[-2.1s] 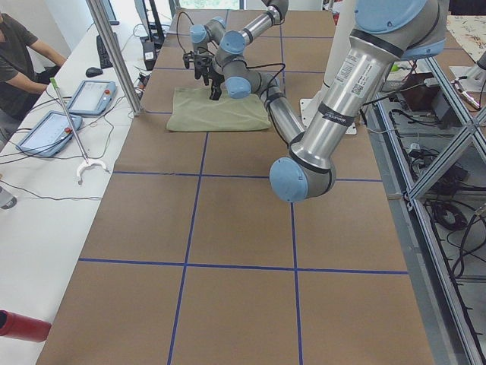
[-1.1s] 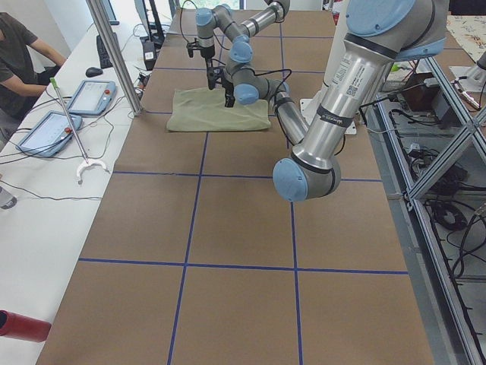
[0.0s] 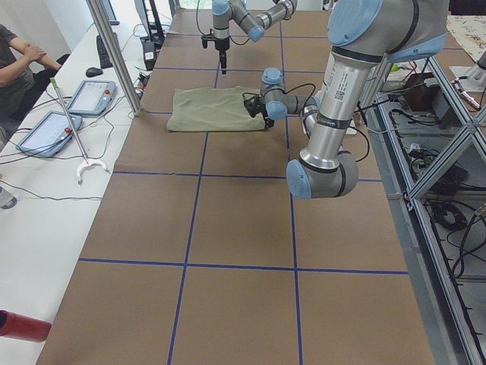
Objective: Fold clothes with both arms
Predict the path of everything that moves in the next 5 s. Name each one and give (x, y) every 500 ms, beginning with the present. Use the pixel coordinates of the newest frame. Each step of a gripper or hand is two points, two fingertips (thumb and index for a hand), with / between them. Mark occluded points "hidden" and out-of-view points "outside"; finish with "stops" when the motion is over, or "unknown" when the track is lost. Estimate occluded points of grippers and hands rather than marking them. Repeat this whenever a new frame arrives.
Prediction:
person's left hand: (40, 50)/(45, 53) (20, 83)/(24, 87) (11, 98)/(15, 102) (8, 102)/(11, 107) (6, 107)/(8, 112) (14, 103)/(17, 107) (29, 93)/(33, 97) (42, 84)/(46, 88) stops
person's right hand: outside (39, 64)/(45, 64) (37, 64)/(43, 64) (35, 65)/(41, 65) (33, 66)/(38, 65) (34, 71)/(39, 71) (37, 79)/(41, 81) (40, 86)/(43, 89) stops
robot's left gripper: (266, 128)/(257, 115) (269, 131)/(261, 119) (267, 130)/(261, 121) (266, 129)/(261, 122) (267, 129)/(262, 121) (266, 126)/(263, 122) (265, 124)/(264, 124) (265, 122)/(265, 122) (266, 118)/(266, 118) stops
robot's right gripper: (224, 75)/(223, 67) (224, 75)/(223, 67) (224, 75)/(223, 67) (224, 75)/(223, 67) (224, 74)/(223, 66) (223, 74)/(222, 66) (225, 74)/(224, 66) (234, 85)/(236, 77) (242, 91)/(248, 84) (252, 92)/(258, 84) (258, 94)/(265, 86)

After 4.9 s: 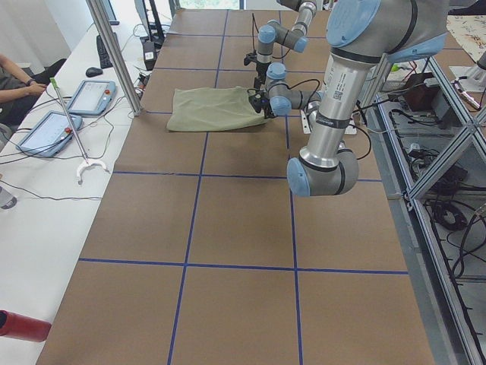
olive green shirt: (218, 109) (218, 109) (218, 109) (218, 109) (218, 109) (218, 109) (218, 109) (218, 109) (222, 109) (231, 109) (241, 109)
robot's left gripper: (266, 118)/(266, 118) (266, 118)/(266, 118) (266, 118)/(266, 117) (266, 117)/(266, 117) (266, 117)/(266, 117) (266, 117)/(266, 117) (266, 117)/(266, 117) (266, 117)/(266, 117) (267, 115)/(267, 115) (275, 114)/(275, 113) (295, 108)/(295, 107)
robot's right gripper: (258, 94)/(264, 86) (261, 98)/(268, 89) (261, 98)/(267, 90) (261, 98)/(267, 89) (261, 98)/(267, 90) (261, 99)/(267, 90) (263, 97)/(265, 95) (263, 96)/(264, 95) (262, 96)/(263, 95) (268, 87)/(269, 87) (280, 85)/(280, 85)

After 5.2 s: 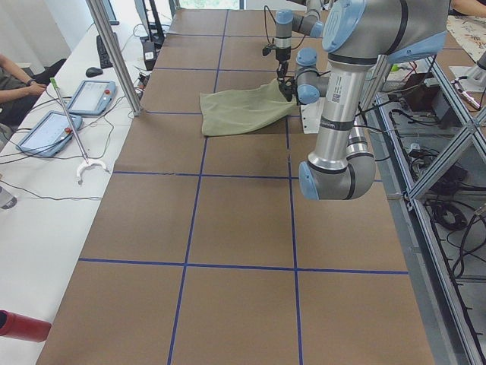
olive green shirt: (245, 109) (239, 111) (234, 113) (232, 114) (229, 114) (227, 114) stops
person's left hand: (42, 84)/(46, 88) (42, 84)/(46, 88) (42, 84)/(46, 88) (42, 84)/(46, 88) (42, 84)/(46, 88) (42, 84)/(46, 87) (42, 84)/(46, 87) (42, 84)/(46, 87) (42, 84)/(46, 87) (37, 78)/(43, 83) (36, 76)/(42, 81)
robot's left gripper: (298, 105)/(298, 104) (280, 107)/(280, 107) (258, 104)/(258, 103) (241, 106)/(240, 106) (226, 108)/(225, 108) (217, 113)/(216, 112) (211, 111)/(211, 110) (188, 129)/(181, 118) (180, 137)/(173, 122) (168, 150)/(163, 133) (166, 152)/(161, 135)
robot's right gripper: (282, 85)/(282, 85) (269, 83)/(269, 83) (249, 81)/(250, 81) (231, 81)/(232, 80) (220, 85)/(221, 84) (214, 87)/(215, 87) (211, 89)/(213, 88) (198, 86)/(205, 82) (196, 84)/(206, 79) (212, 96)/(219, 89) (224, 106)/(227, 96)

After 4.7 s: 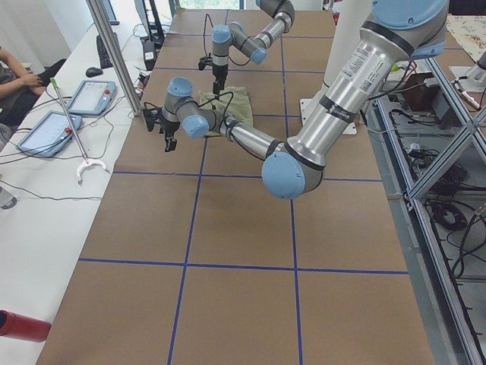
person's left hand: (36, 75)/(42, 81) (36, 77)/(41, 82) (36, 78)/(41, 83) (36, 80)/(42, 84) (38, 82)/(43, 86) (41, 83)/(45, 87) (40, 84)/(44, 88) (37, 83)/(41, 86) (34, 81)/(37, 85) (38, 83)/(42, 87) (41, 85)/(46, 89)
robot's left gripper: (167, 151)/(162, 134) (166, 152)/(160, 135) (164, 153)/(159, 136) (163, 153)/(157, 136) (160, 153)/(155, 136) (161, 152)/(157, 135) (149, 172)/(153, 153) (144, 200)/(155, 181) (164, 228)/(178, 207) (179, 247)/(189, 223) (198, 255)/(205, 231)
robot's right gripper: (217, 99)/(222, 91) (226, 108)/(227, 98) (221, 112)/(222, 101) (212, 115)/(213, 105) (199, 116)/(200, 105) (190, 105)/(191, 95) (192, 70)/(194, 62) (201, 37)/(201, 29) (215, 18)/(214, 11) (227, 17)/(227, 10) (232, 15)/(233, 9)

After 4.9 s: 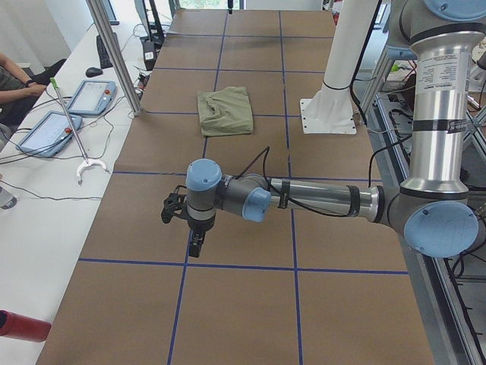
robot's left gripper: (196, 255)/(203, 230) (207, 264)/(217, 239) (212, 267)/(222, 242) (211, 267)/(221, 241) (213, 265)/(218, 239) stops
robot's right gripper: (231, 15)/(233, 9) (233, 13)/(234, 7) (237, 10)/(239, 5) (241, 8)/(243, 4) (241, 8)/(243, 4) (241, 8)/(243, 4) (240, 8)/(243, 4) (241, 8)/(244, 3) (242, 8)/(244, 2) stops

